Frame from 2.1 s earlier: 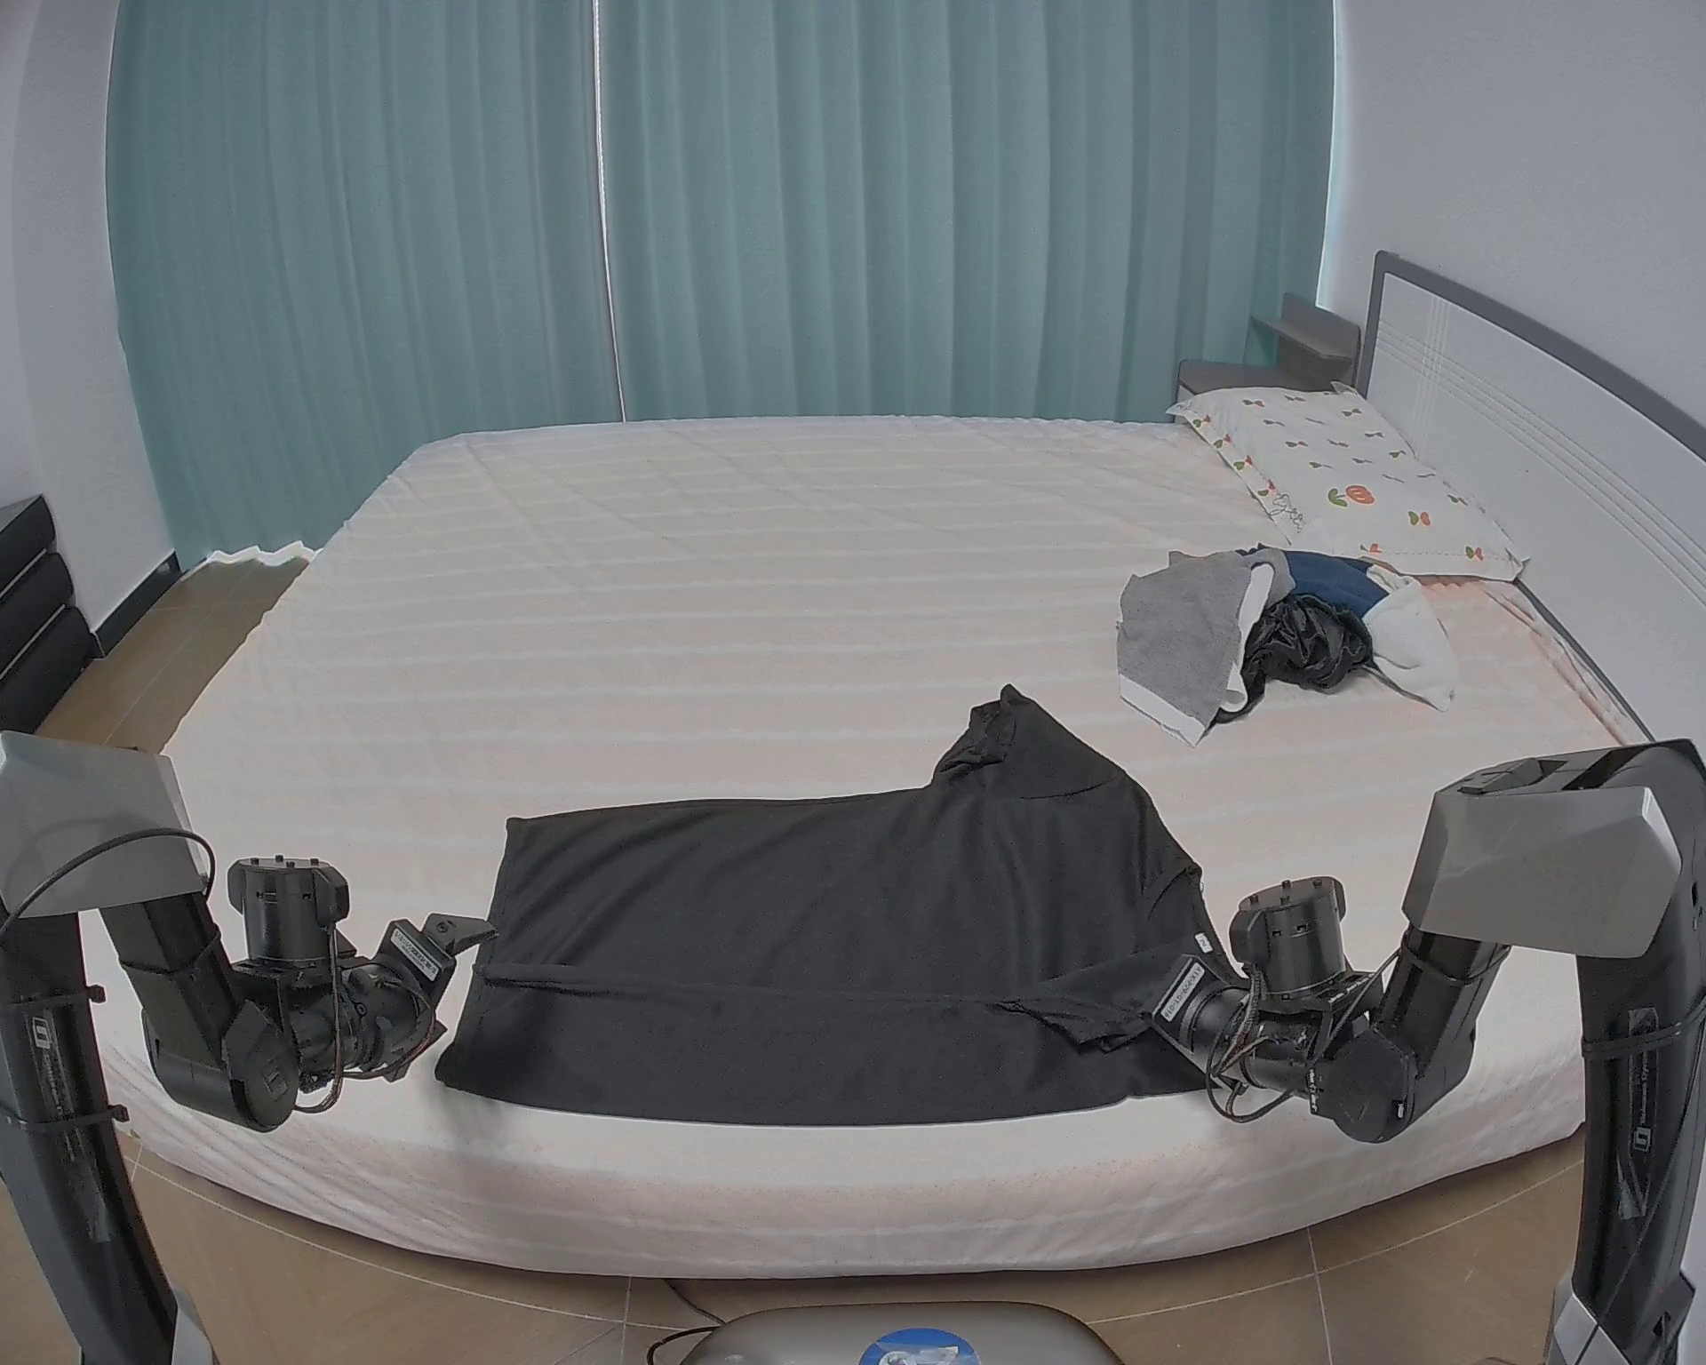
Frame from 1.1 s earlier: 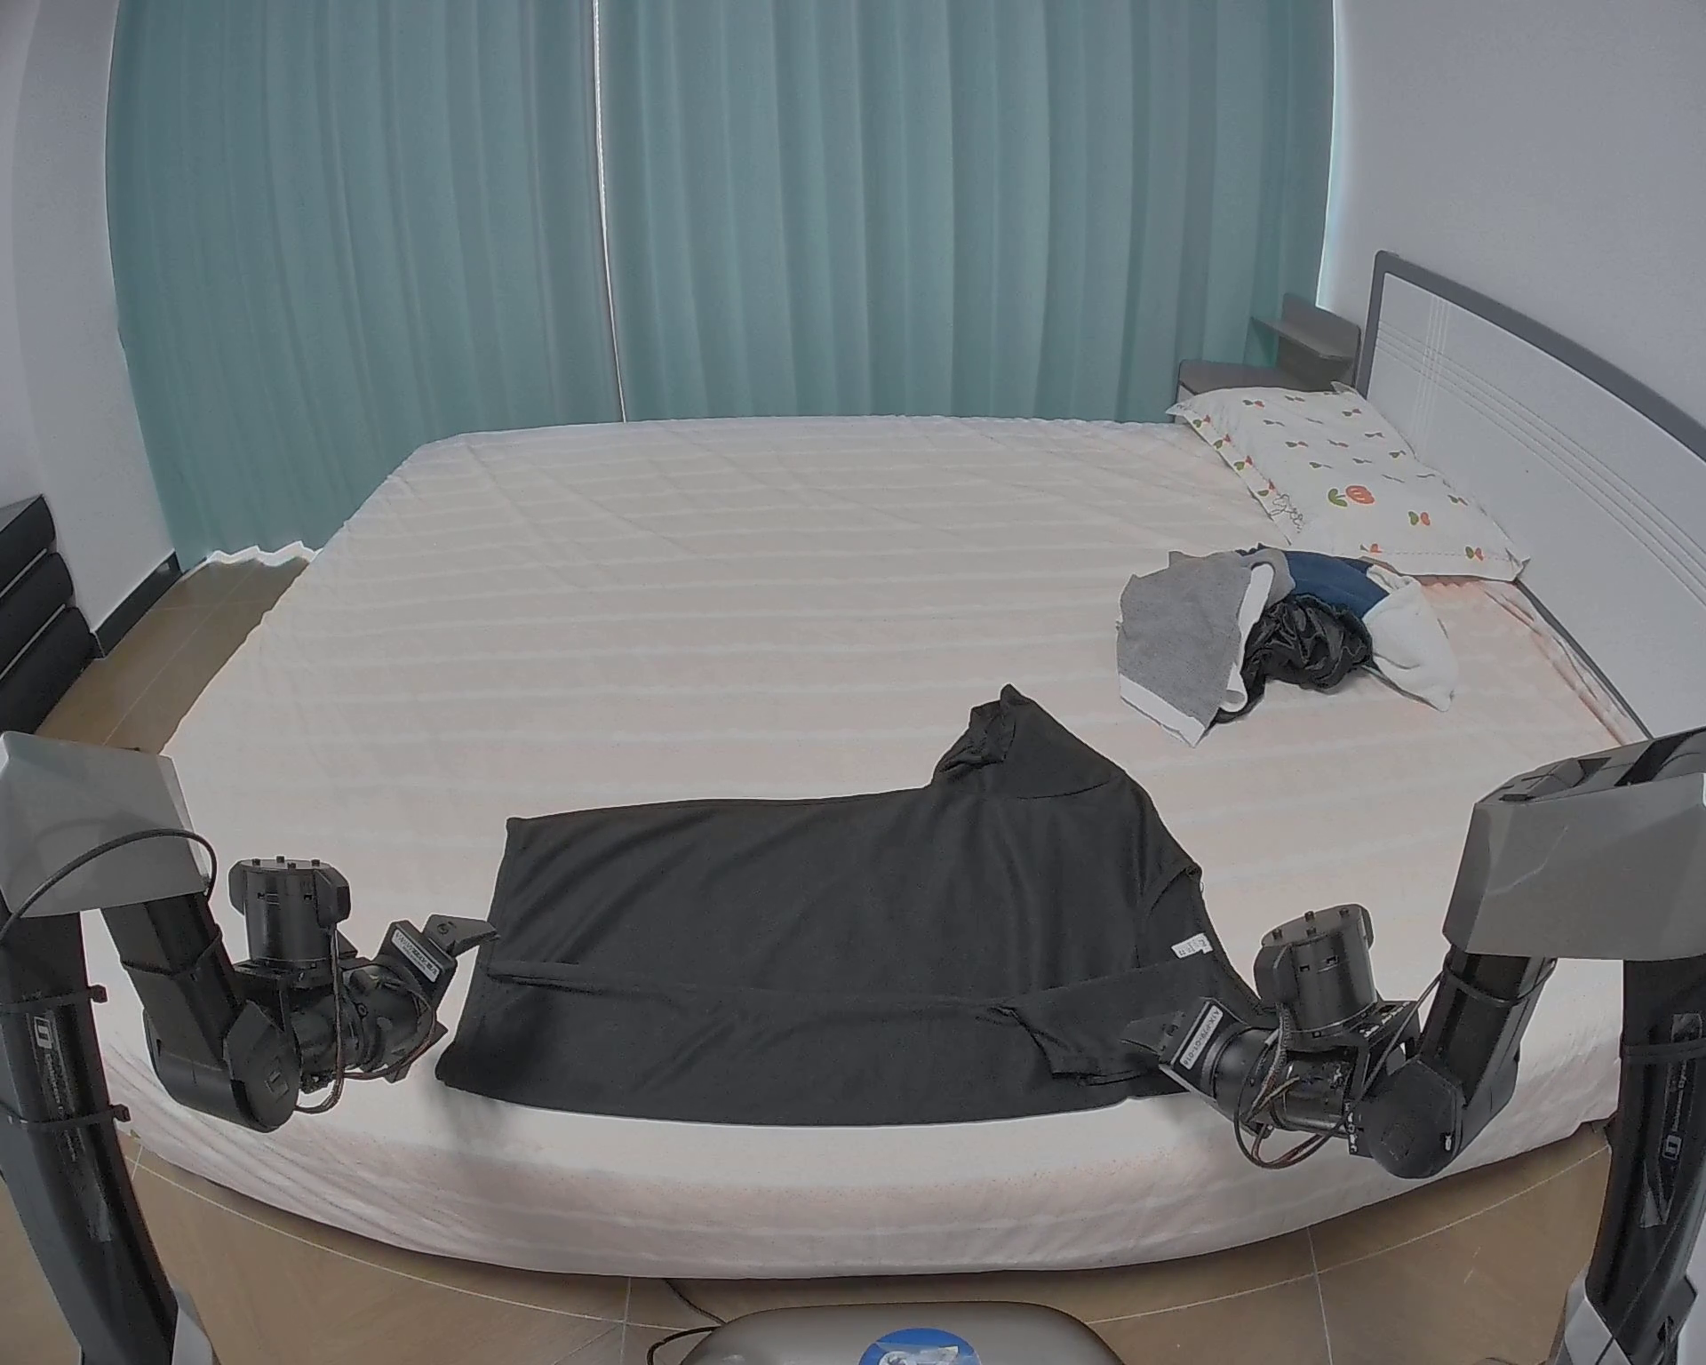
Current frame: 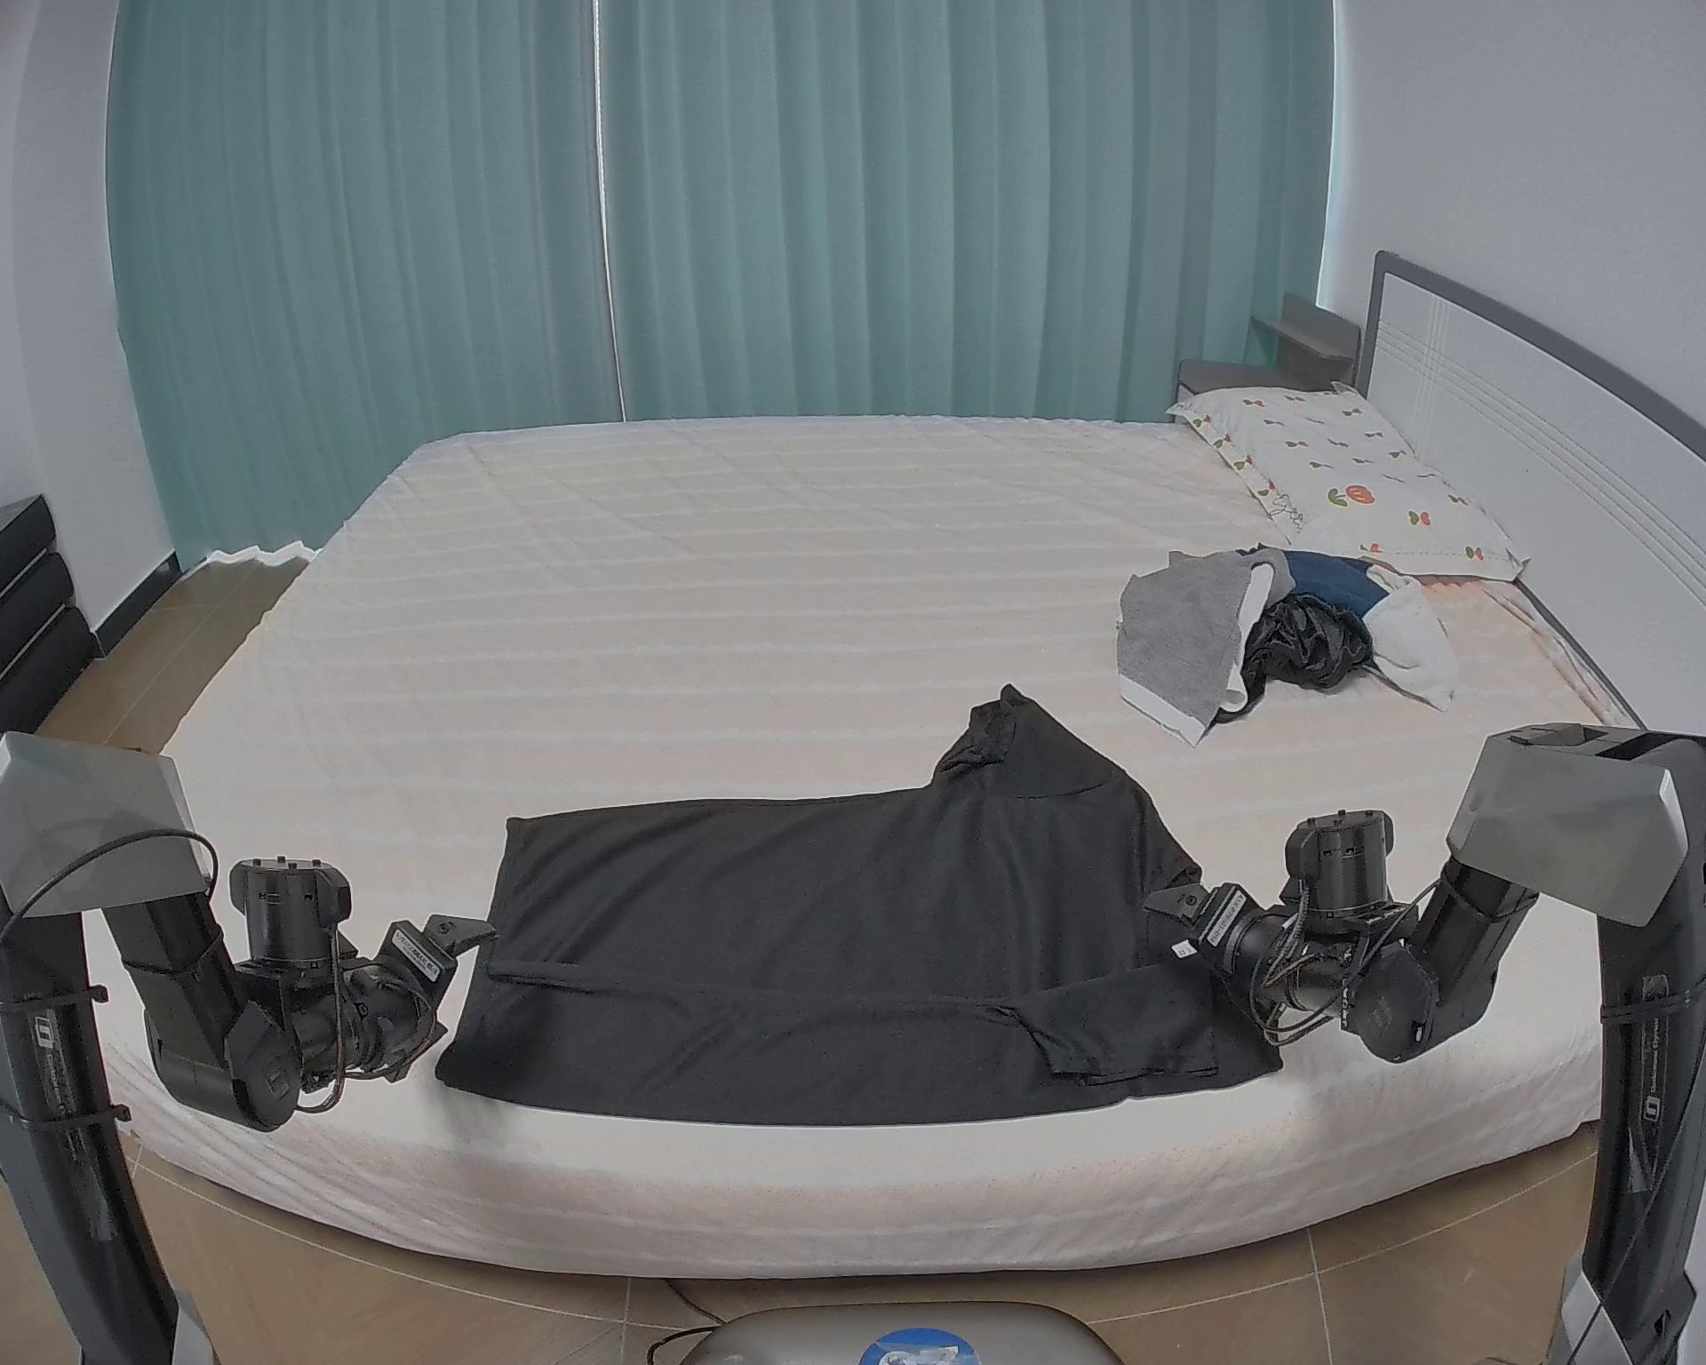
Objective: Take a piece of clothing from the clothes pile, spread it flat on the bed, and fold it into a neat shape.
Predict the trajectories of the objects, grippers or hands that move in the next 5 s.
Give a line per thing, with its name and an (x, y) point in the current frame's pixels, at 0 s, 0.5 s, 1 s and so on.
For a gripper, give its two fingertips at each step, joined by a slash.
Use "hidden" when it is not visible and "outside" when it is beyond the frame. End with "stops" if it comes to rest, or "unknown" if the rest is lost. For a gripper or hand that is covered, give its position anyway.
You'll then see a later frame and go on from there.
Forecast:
black T-shirt: (872, 941) (872, 941) (872, 941) (872, 952) (872, 960) (872, 968) (872, 973) (872, 973) (870, 972) (882, 975) (895, 1004)
robot's left gripper: (442, 1022)/(489, 930) (442, 1023)/(489, 931) (438, 1019)/(485, 927) (429, 1011)/(476, 918) (452, 1005)/(507, 919) (466, 1013)/(533, 942) (475, 993)/(479, 989) (450, 1019)/(500, 966) (397, 1004)/(456, 920) (395, 1000)/(447, 912) (409, 1000)/(461, 912)
robot's right gripper: (1158, 894)/(1226, 960) (1193, 944)/(1196, 948) (1198, 898)/(1243, 945) (1210, 864)/(1265, 937) (1204, 872)/(1260, 945) (1202, 874)/(1258, 946) (1202, 876)/(1258, 948) (1201, 877)/(1258, 949) (1220, 865)/(1274, 940) (1235, 848)/(1285, 928) (1231, 847)/(1281, 926)

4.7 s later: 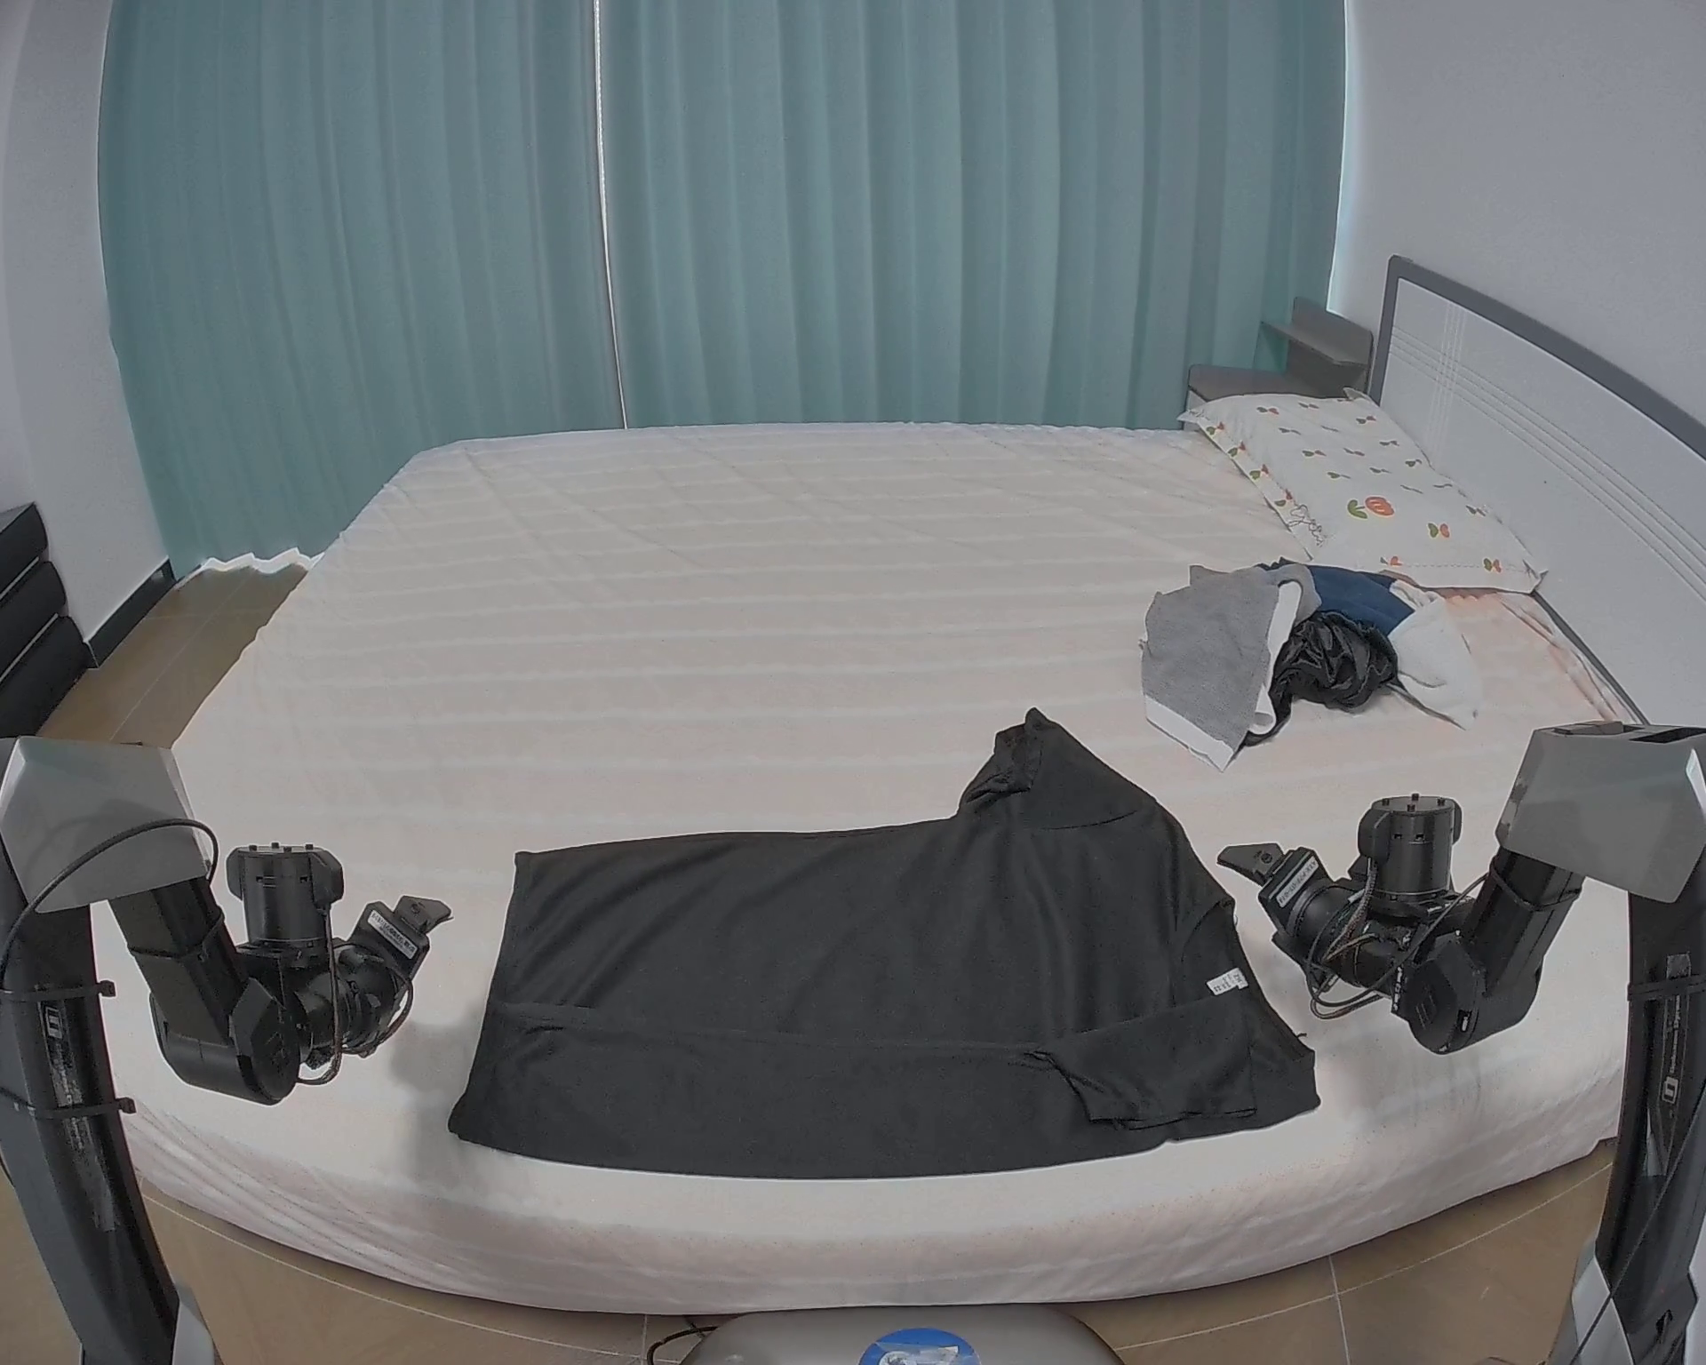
black T-shirt: (893, 978) (896, 1021) (897, 1029) stops
robot's left gripper: (397, 1000)/(447, 911) (420, 995)/(472, 906) (443, 948)/(499, 860) (467, 887)/(535, 815) (488, 911)/(559, 848) (506, 916)/(575, 859) (516, 868)/(521, 864) (511, 888)/(516, 884) stops
robot's right gripper: (1233, 849)/(1283, 928) (1229, 848)/(1279, 926) (1219, 860)/(1271, 938) (1225, 864)/(1275, 941) (1215, 876)/(1266, 951) (1209, 874)/(1260, 949) (1182, 862)/(1240, 930) (1126, 820)/(1203, 863) (1134, 804)/(1208, 834) (1132, 816)/(1172, 835) (1162, 814)/(1166, 816)

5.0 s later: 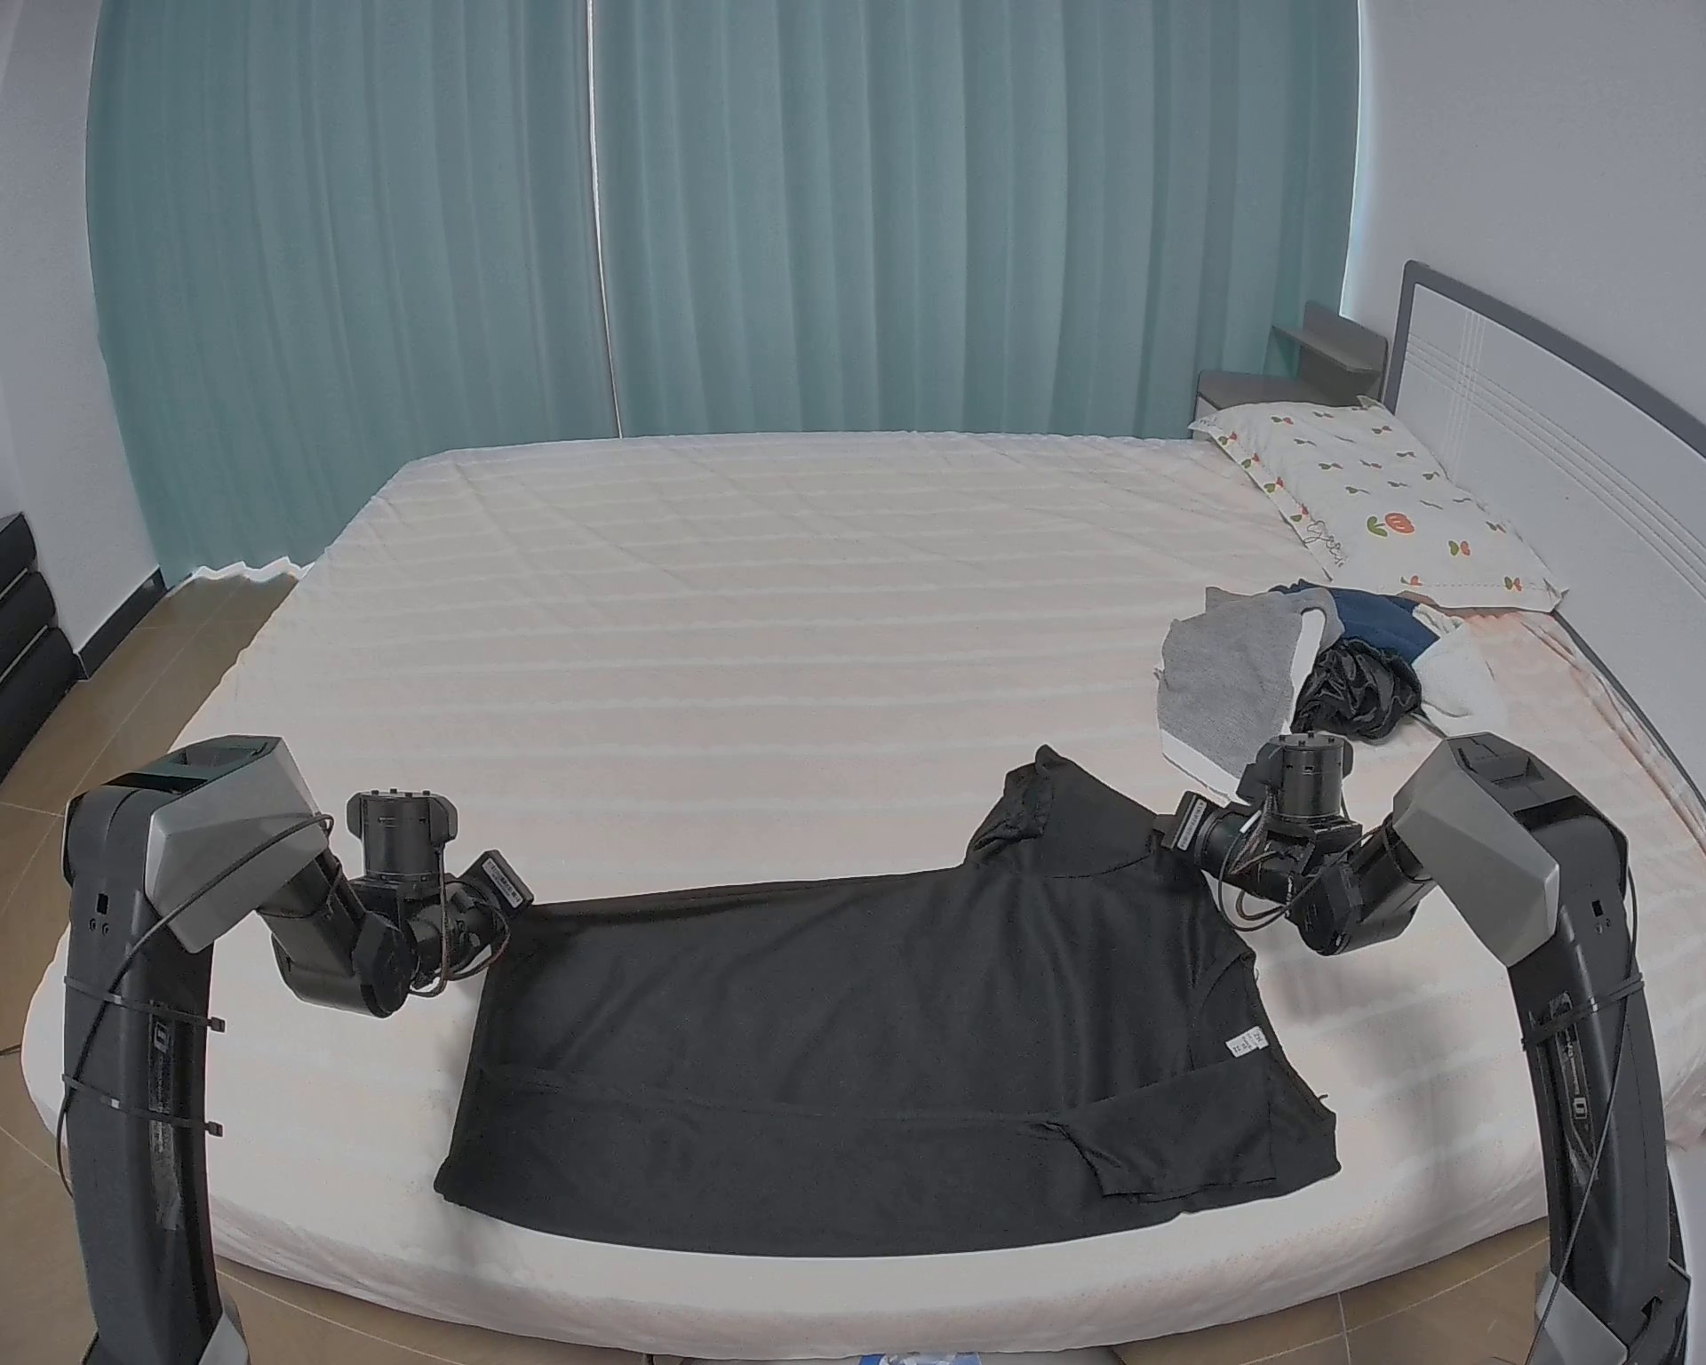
black T-shirt: (898, 1040) (894, 1041) (889, 1042) (887, 1056) (885, 1078) (887, 1099) stops
robot's left gripper: (509, 899)/(514, 894) (494, 871)/(499, 867) (483, 864)/(488, 860) (470, 862)/(475, 858) (460, 915)/(466, 913) (452, 990)/(459, 990) (453, 1023)/(459, 1024) (439, 1026)/(478, 1031) (385, 997)/(482, 1010) (391, 966)/(483, 944) (468, 987)/(552, 941)
robot's right gripper: (1162, 814)/(1166, 816) (1181, 786)/(1185, 789) (1200, 794)/(1204, 797) (1221, 822)/(1224, 825) (1241, 894)/(1245, 895) (1249, 1006)/(1253, 1006) (1248, 1040)/(1251, 1040) (1235, 1044)/(1263, 1048) (1233, 992)/(1299, 1017) (1236, 959)/(1297, 993) (1230, 940)/(1287, 982)

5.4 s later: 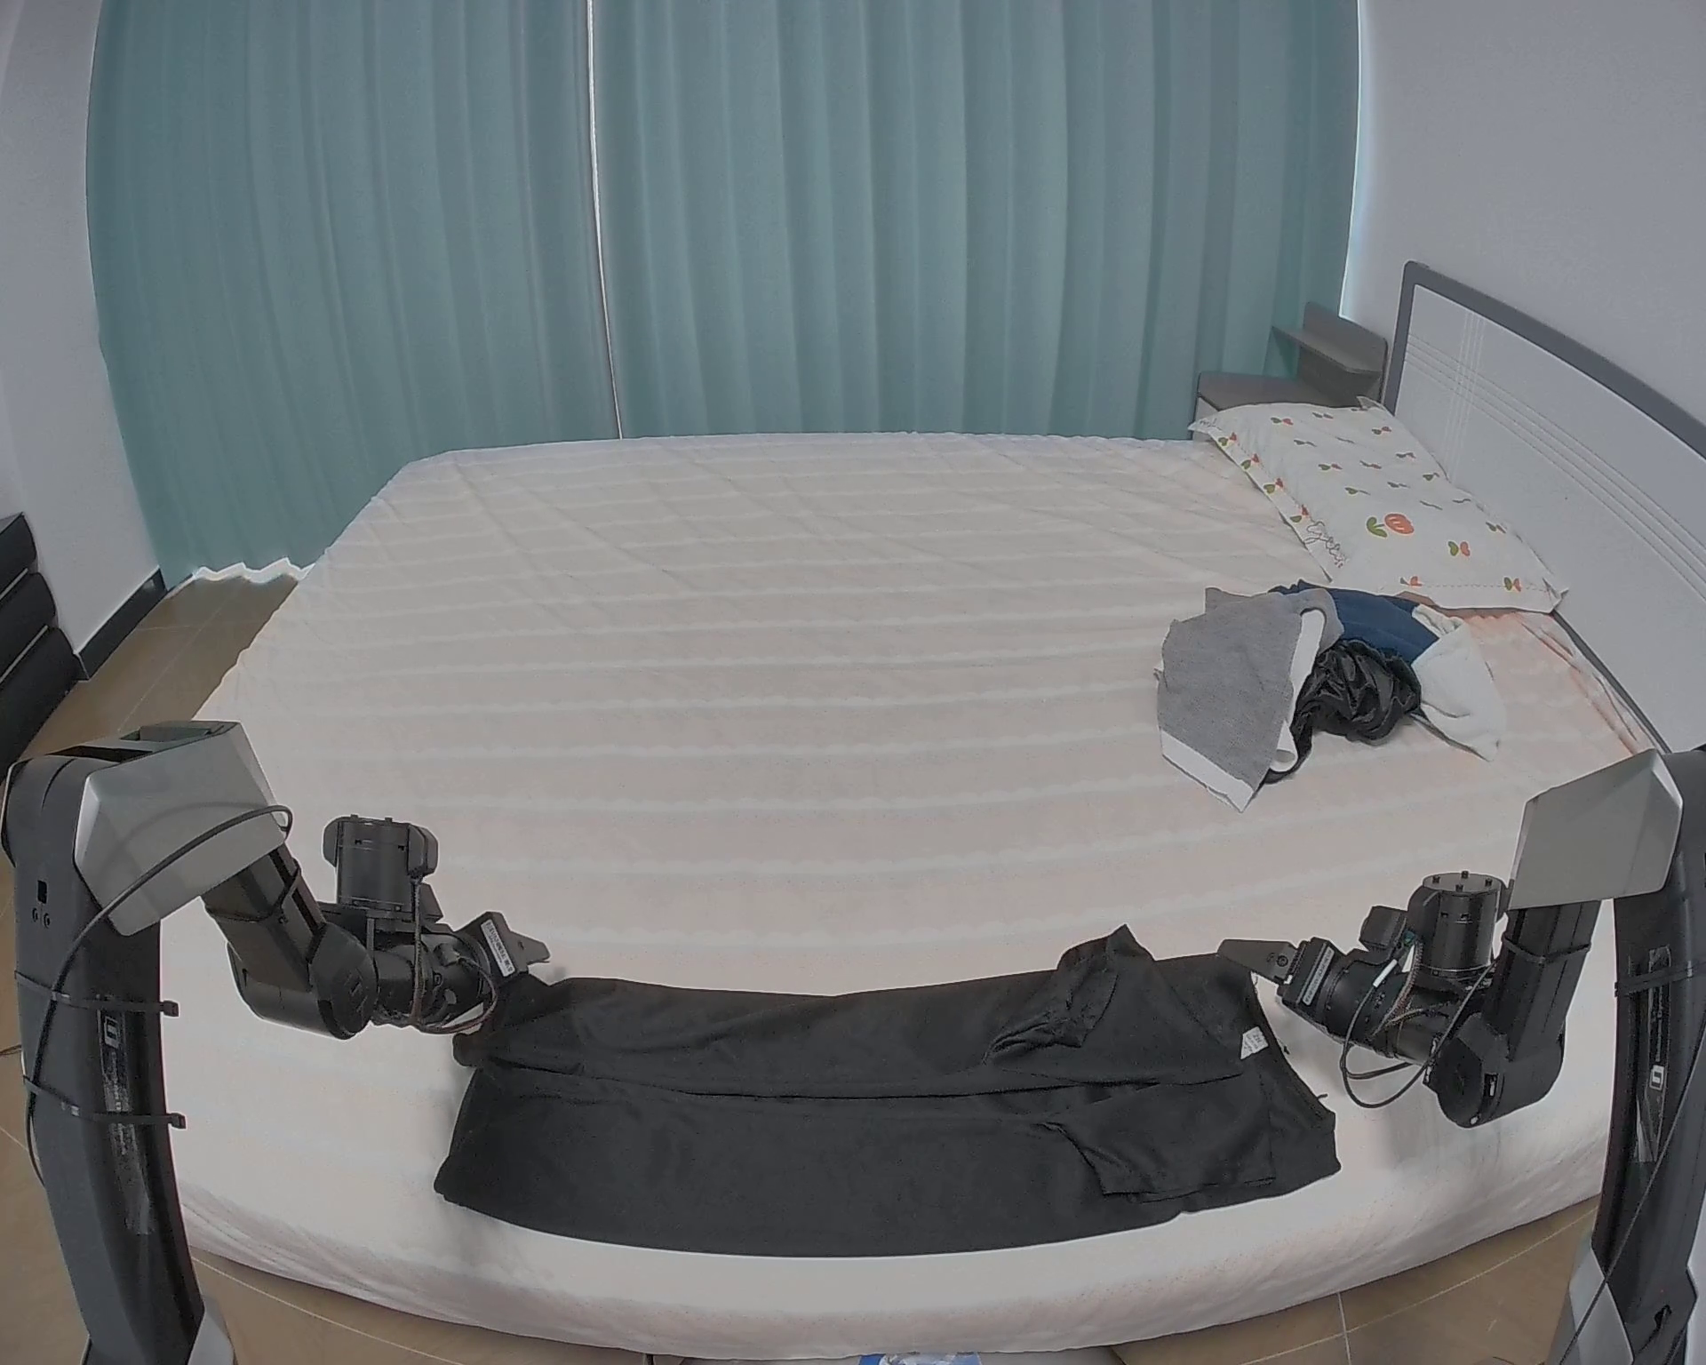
robot's left gripper: (491, 983)/(543, 951) (485, 953)/(490, 950) (482, 959)/(486, 956) (480, 960)/(485, 957) (480, 960)/(484, 956) (480, 962)/(484, 959) (484, 978)/(488, 974) (484, 971)/(488, 968) (472, 983)/(505, 960) (434, 976)/(507, 914) (430, 951)/(494, 880)
robot's right gripper: (1228, 939)/(1285, 981) (1223, 914)/(1277, 961) (1209, 917)/(1265, 964) (1180, 941)/(1242, 983) (1208, 954)/(1223, 964) (1245, 938)/(1248, 940) (1254, 935)/(1257, 937) (1258, 930)/(1261, 932) (1243, 927)/(1267, 947) (1212, 888)/(1271, 934) (1100, 932)/(1187, 966)

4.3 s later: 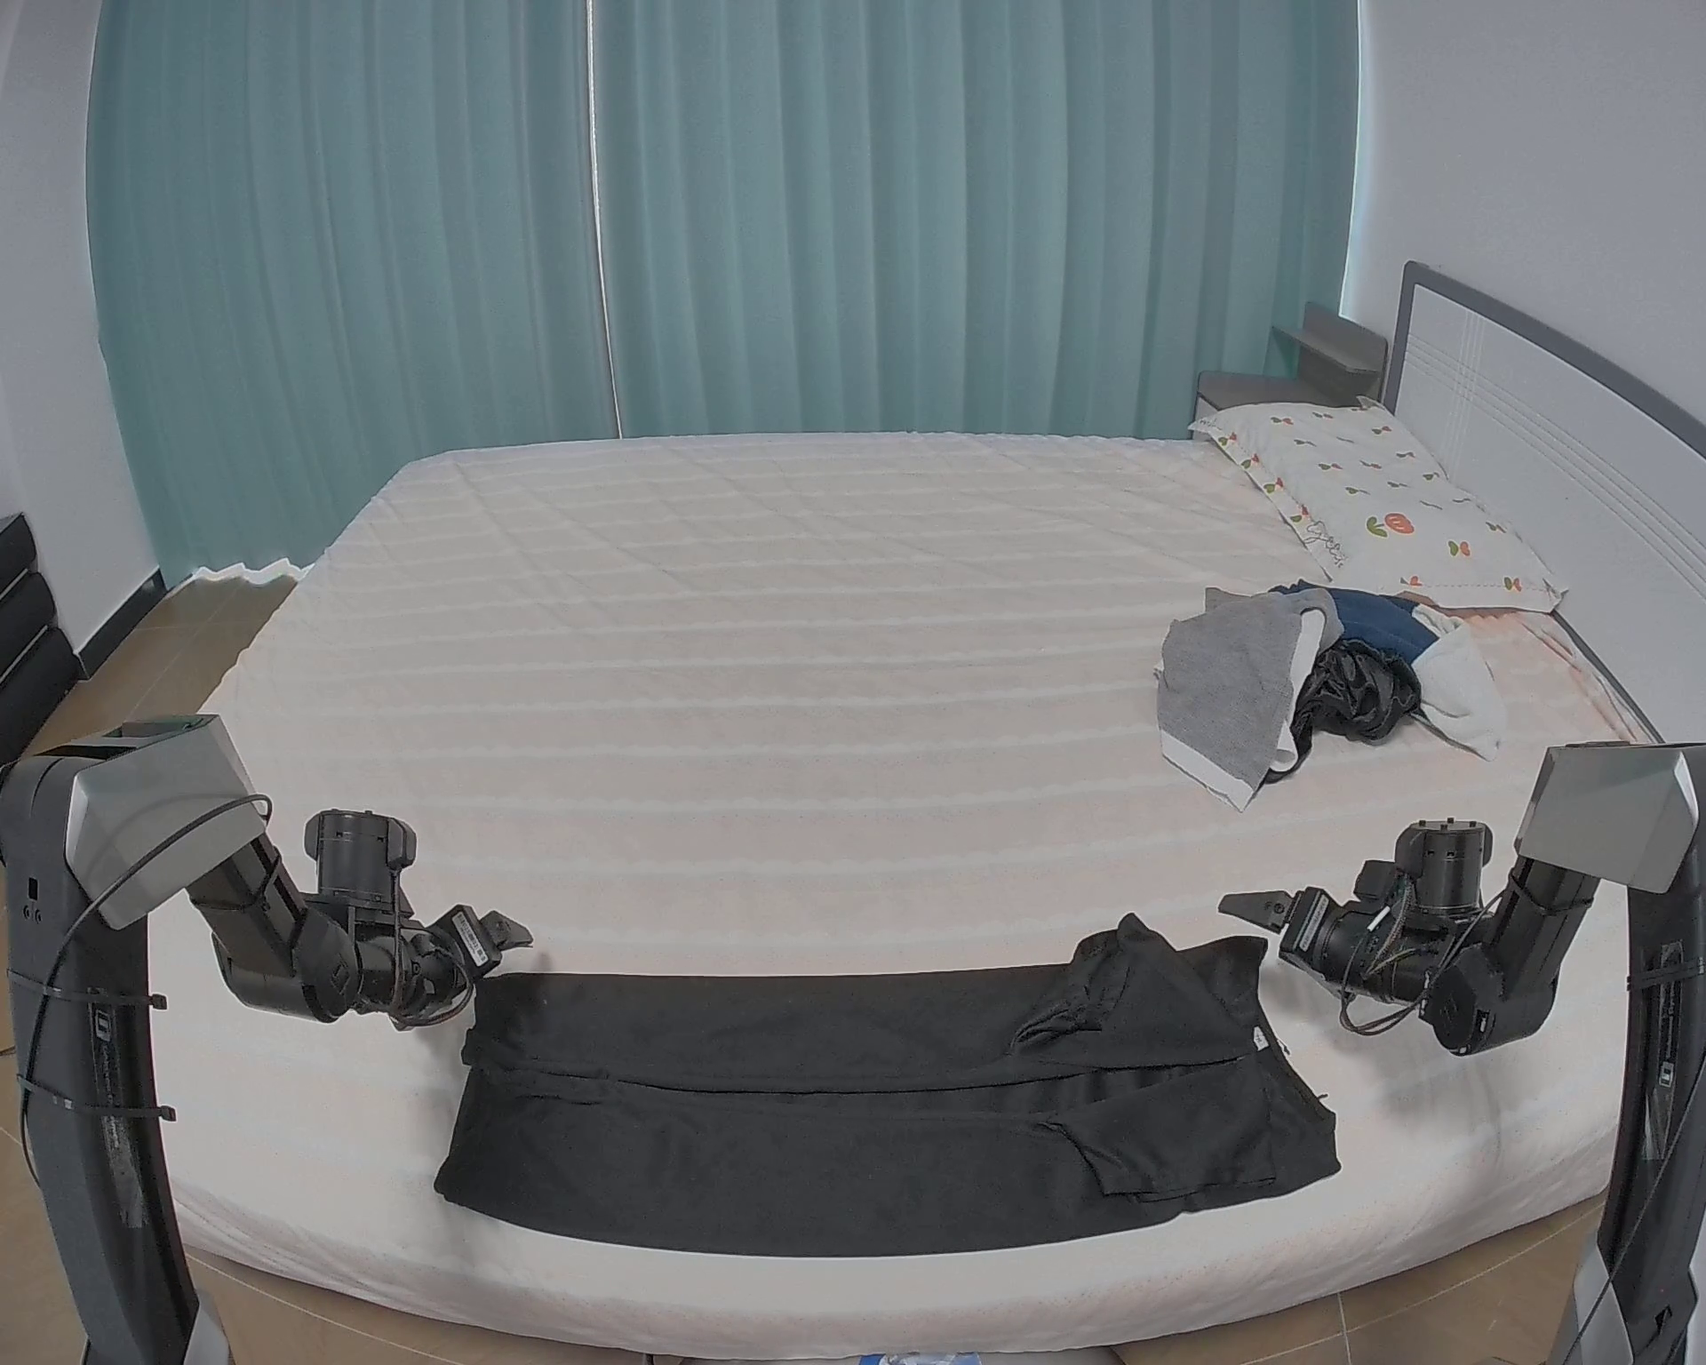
robot's left gripper: (447, 993)/(525, 937) (430, 955)/(495, 884) stops
robot's right gripper: (1228, 896)/(1286, 945) (1143, 911)/(1218, 950) (1043, 944)/(1140, 967) (1013, 970)/(1114, 985) (1024, 979)/(1055, 982) (1021, 957)/(1031, 958) (991, 889)/(1091, 904) (1114, 923)/(1201, 945) (1147, 952)/(1222, 975) (1156, 958)/(1208, 976) (1205, 979)/(1209, 980)

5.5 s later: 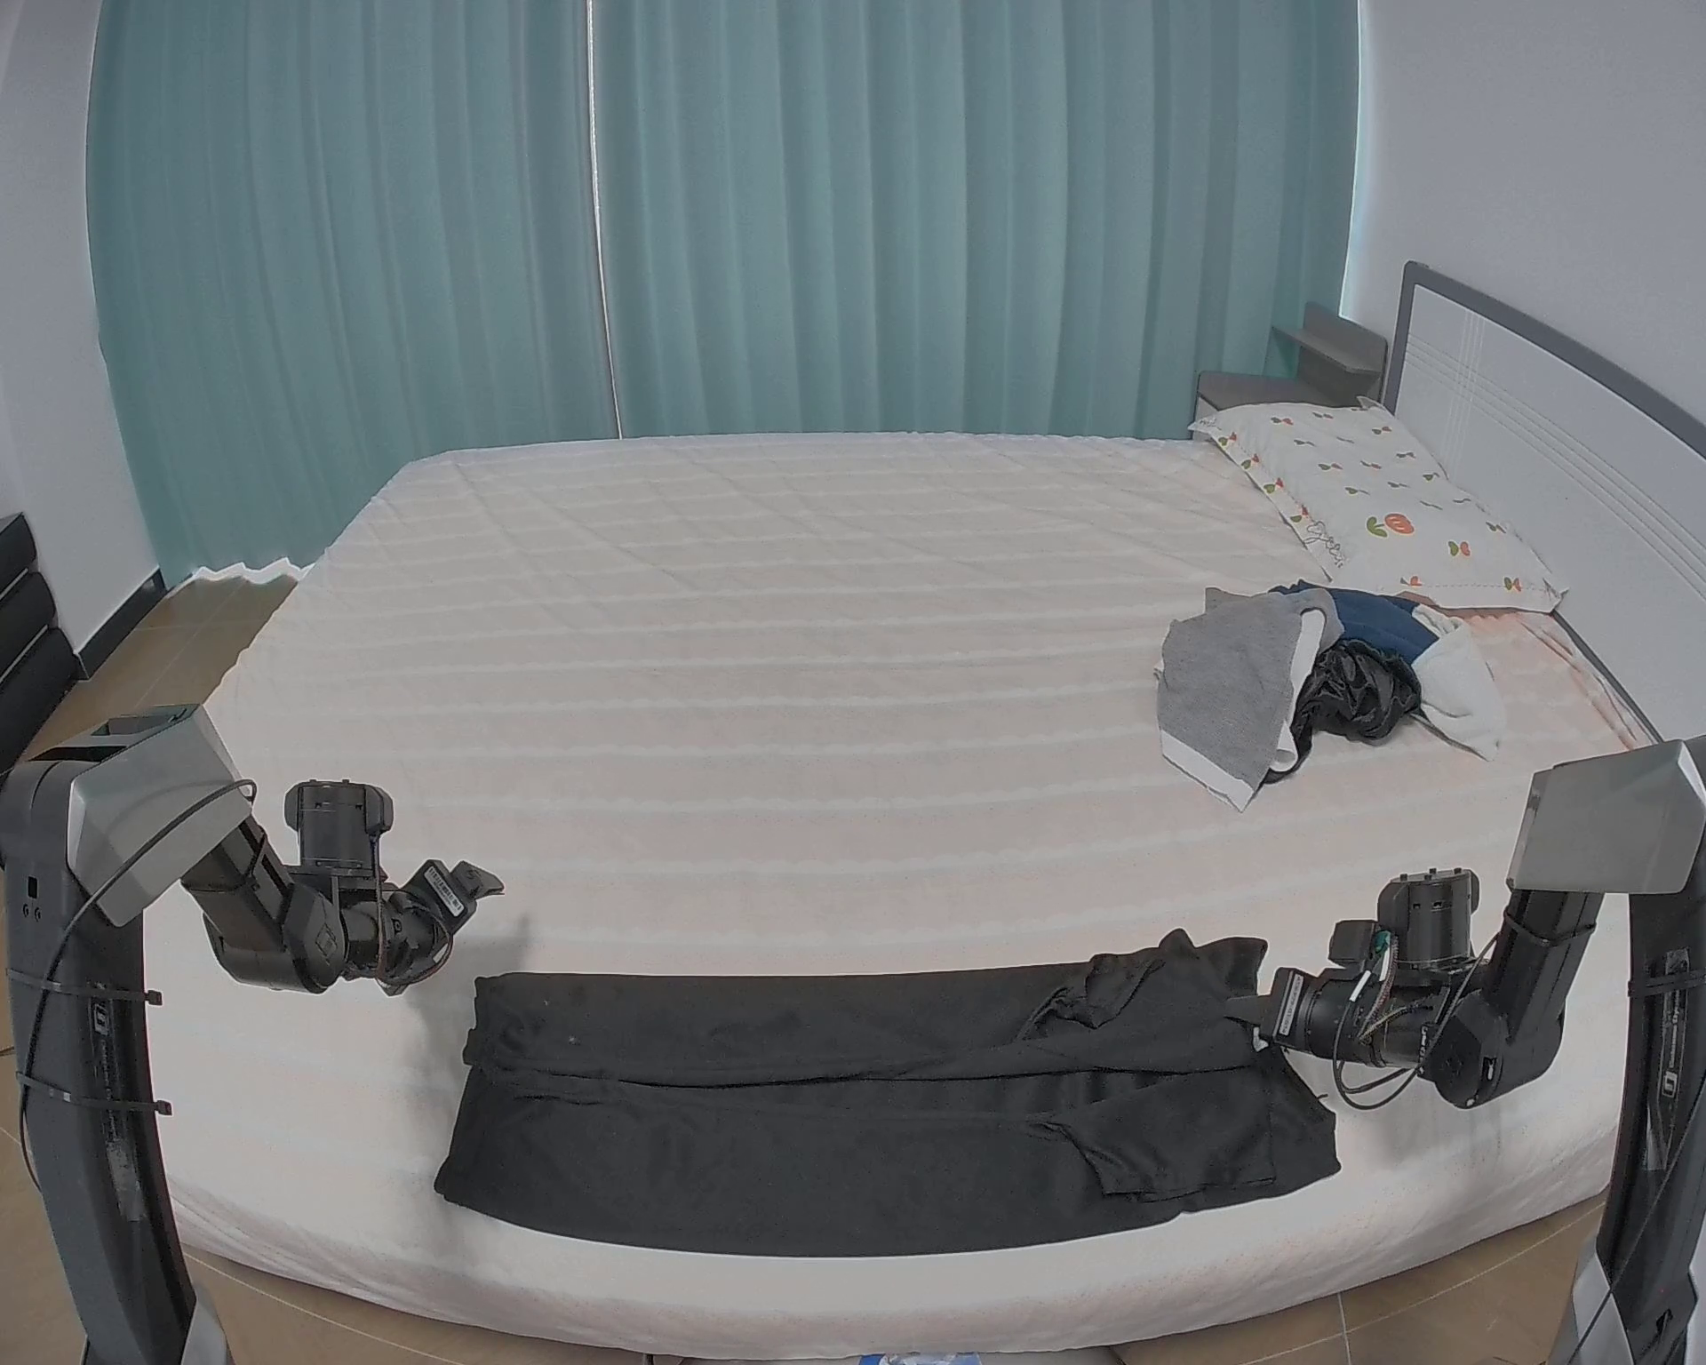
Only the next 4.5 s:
robot's right gripper: (1232, 998)/(1236, 1000) (1202, 958)/(1271, 982) (1087, 944)/(1168, 975) (1034, 967)/(1122, 994) (1009, 910)/(1093, 952) (1010, 868)/(1086, 927) (997, 936)/(1087, 971) (966, 928)/(1056, 963) (1063, 889)/(1146, 936) (1172, 920)/(1248, 956)

